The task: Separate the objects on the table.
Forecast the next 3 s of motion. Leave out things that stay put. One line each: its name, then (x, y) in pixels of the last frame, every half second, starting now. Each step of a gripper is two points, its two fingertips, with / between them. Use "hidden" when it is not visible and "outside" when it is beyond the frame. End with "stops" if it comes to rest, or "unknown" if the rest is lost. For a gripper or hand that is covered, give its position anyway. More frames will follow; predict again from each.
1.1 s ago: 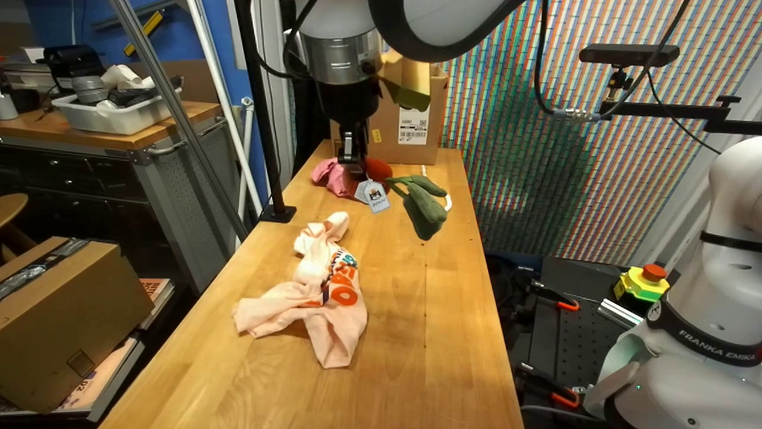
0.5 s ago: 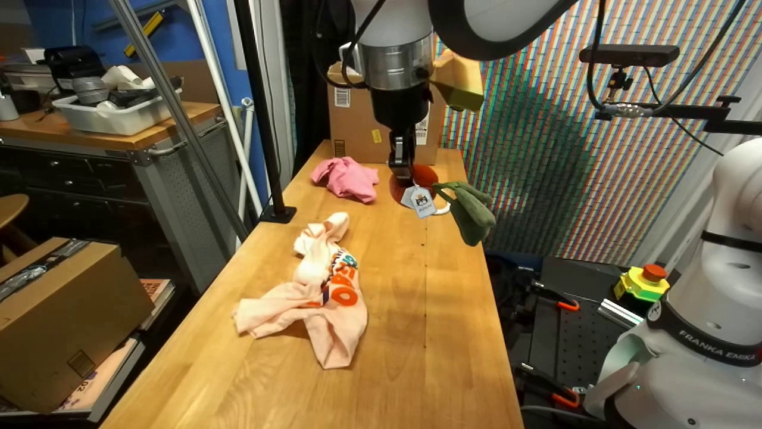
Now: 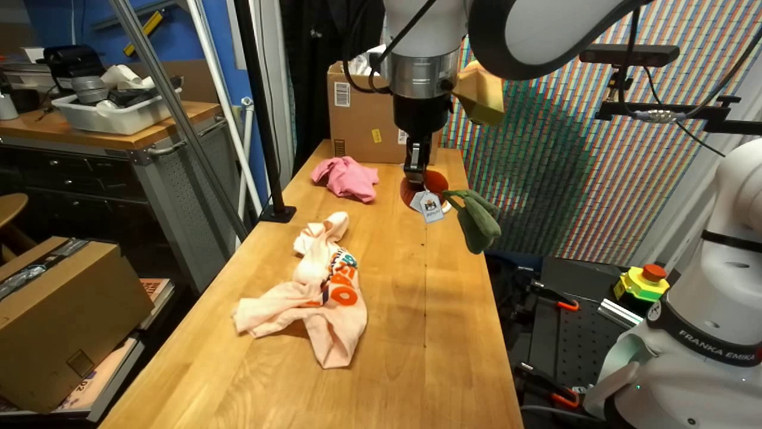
red plush radish with green leaves: (450, 207) (446, 225) (453, 244) (461, 263) (449, 286) (444, 296) (444, 296)
gripper: (417, 184)/(417, 187) (417, 197)/(416, 200) (427, 222)/(426, 225) (434, 234)/(433, 237) (443, 245)/(438, 254) (449, 232)/(434, 260) (470, 167)/(460, 200)

